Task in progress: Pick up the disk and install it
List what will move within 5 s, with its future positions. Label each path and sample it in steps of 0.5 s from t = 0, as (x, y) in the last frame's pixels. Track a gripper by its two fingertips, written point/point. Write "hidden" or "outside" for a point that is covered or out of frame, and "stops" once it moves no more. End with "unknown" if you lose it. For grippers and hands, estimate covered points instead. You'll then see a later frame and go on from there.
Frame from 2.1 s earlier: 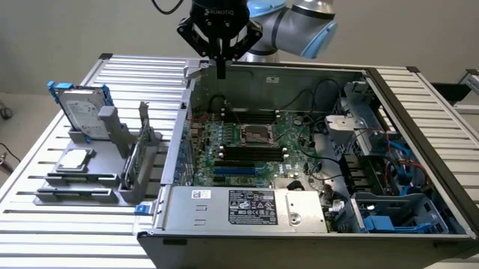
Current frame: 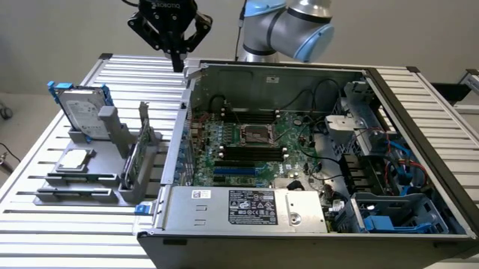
gripper: (178, 72)/(178, 72) (165, 71)/(165, 71) (153, 71)/(153, 71) (141, 72)/(141, 72) (130, 73)/(130, 73) (119, 73)/(119, 73) (108, 74)/(108, 74) (98, 75)/(97, 75) (87, 75)/(87, 75) (77, 76)/(77, 76) (67, 74)/(67, 74)

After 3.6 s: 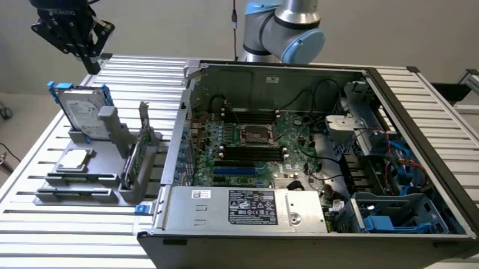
gripper: (95, 75)/(95, 75) (85, 75)/(85, 75) (75, 75)/(75, 75) (65, 74)/(65, 74) (60, 71)/(60, 71) stops

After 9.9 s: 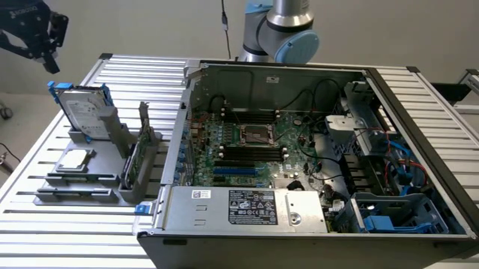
gripper: (56, 74)/(56, 74) (56, 75)/(55, 75) (55, 75)/(55, 75) (55, 75)/(55, 76) (55, 76)/(55, 76) (55, 76)/(55, 76) (55, 76)/(55, 77) (56, 77)/(56, 77) (57, 79)/(57, 79) (59, 78)/(58, 81) (62, 77)/(56, 85)

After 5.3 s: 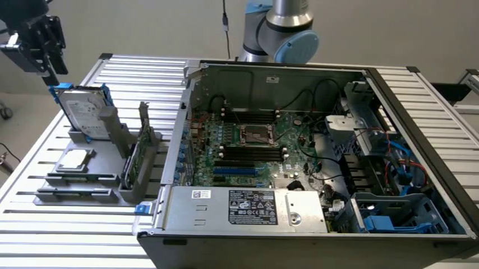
gripper: (64, 76)/(56, 87) (67, 78)/(59, 89) (69, 78)/(61, 89) (69, 79)/(61, 90) (69, 80)/(61, 91) (70, 81)/(61, 92) (70, 82)/(61, 93) (71, 84)/(62, 95) (72, 87)/(64, 97) (73, 90)/(65, 101) (75, 92)/(67, 103)

